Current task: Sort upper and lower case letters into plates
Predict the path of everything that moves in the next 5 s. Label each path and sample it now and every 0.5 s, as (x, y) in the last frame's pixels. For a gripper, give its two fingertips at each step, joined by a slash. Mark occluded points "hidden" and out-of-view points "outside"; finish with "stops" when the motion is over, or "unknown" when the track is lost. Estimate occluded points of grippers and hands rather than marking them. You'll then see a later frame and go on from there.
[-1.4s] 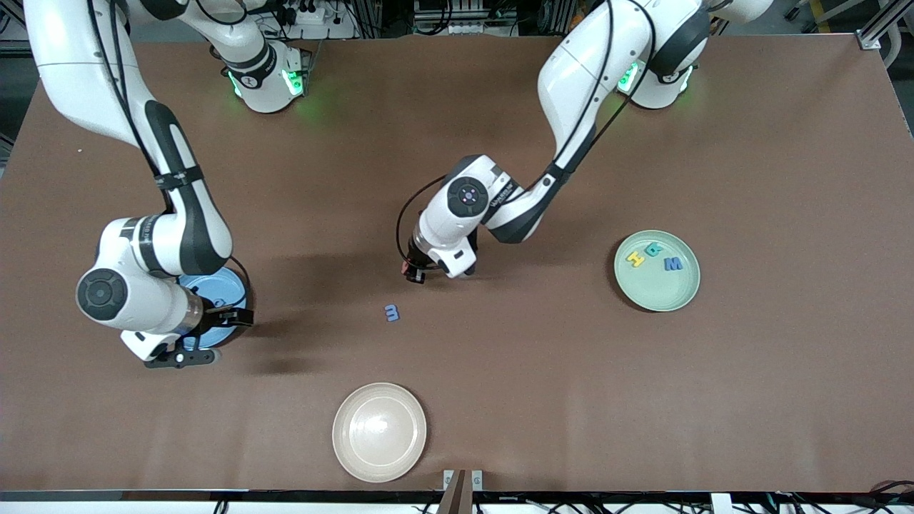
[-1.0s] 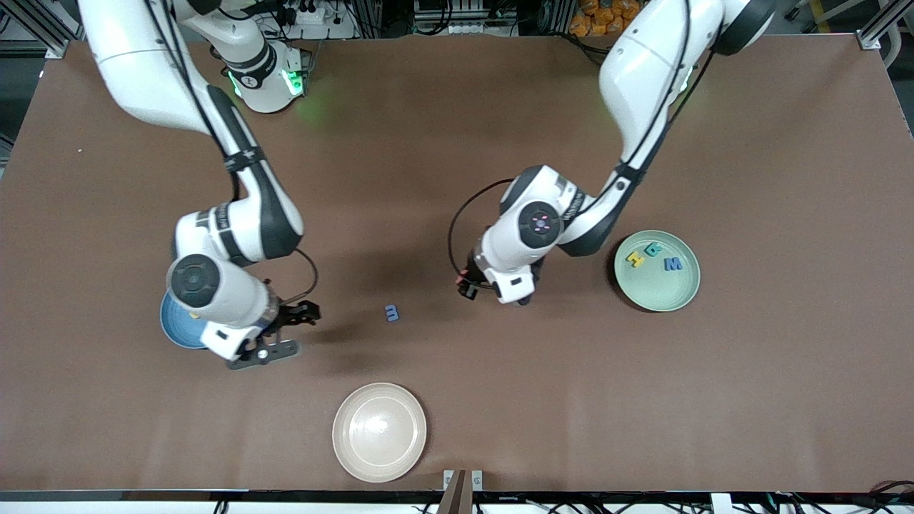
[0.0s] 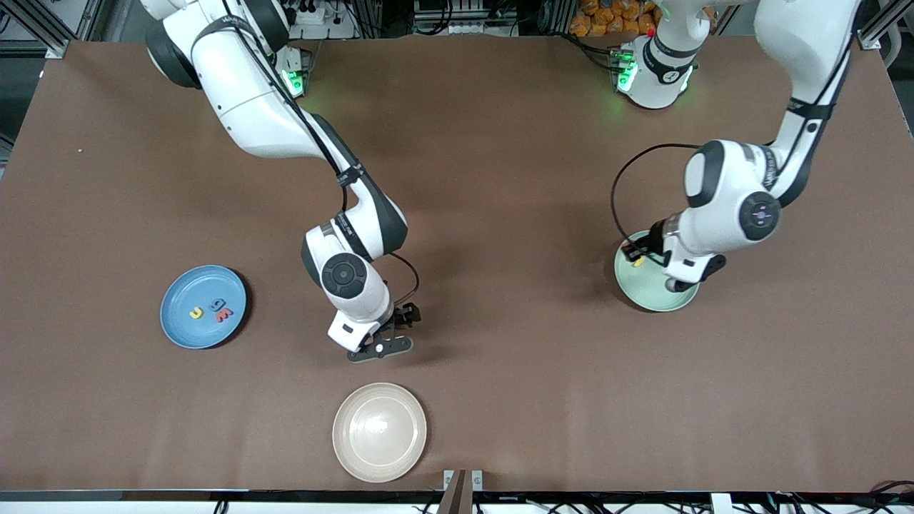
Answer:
robot's left gripper: (624, 252)/(637, 245) (663, 259)/(675, 253) (652, 276)/(664, 270) (650, 283)/(680, 272) (678, 289)/(717, 282) (712, 280)/(762, 274) (713, 274)/(767, 269) (686, 251)/(743, 251) (690, 245)/(748, 244) (725, 232)/(786, 233) (740, 216)/(803, 217)
robot's right gripper: (370, 332)/(408, 324) (367, 326)/(404, 318) (375, 318)/(412, 311) (376, 316)/(412, 309) (376, 316)/(411, 309) (388, 315)/(399, 314) (339, 334)/(351, 334) (222, 340)/(234, 339) (204, 312)/(216, 310) (166, 308)/(196, 302) (152, 275)/(195, 268)

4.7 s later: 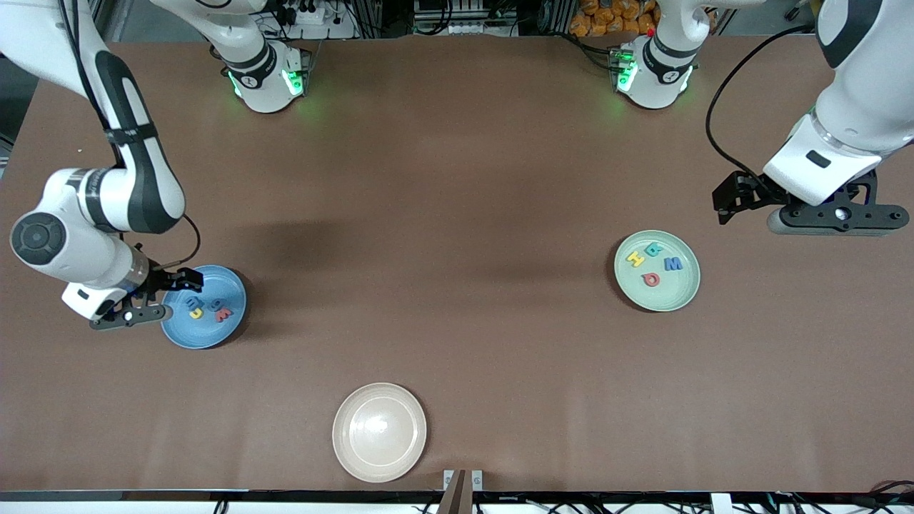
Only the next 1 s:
robot's left gripper: (723, 221)/(785, 222) (743, 214)/(803, 215) (776, 200)/(836, 197)
robot's right gripper: (156, 296)/(197, 289) (154, 263)/(197, 255) (101, 249)/(153, 242)

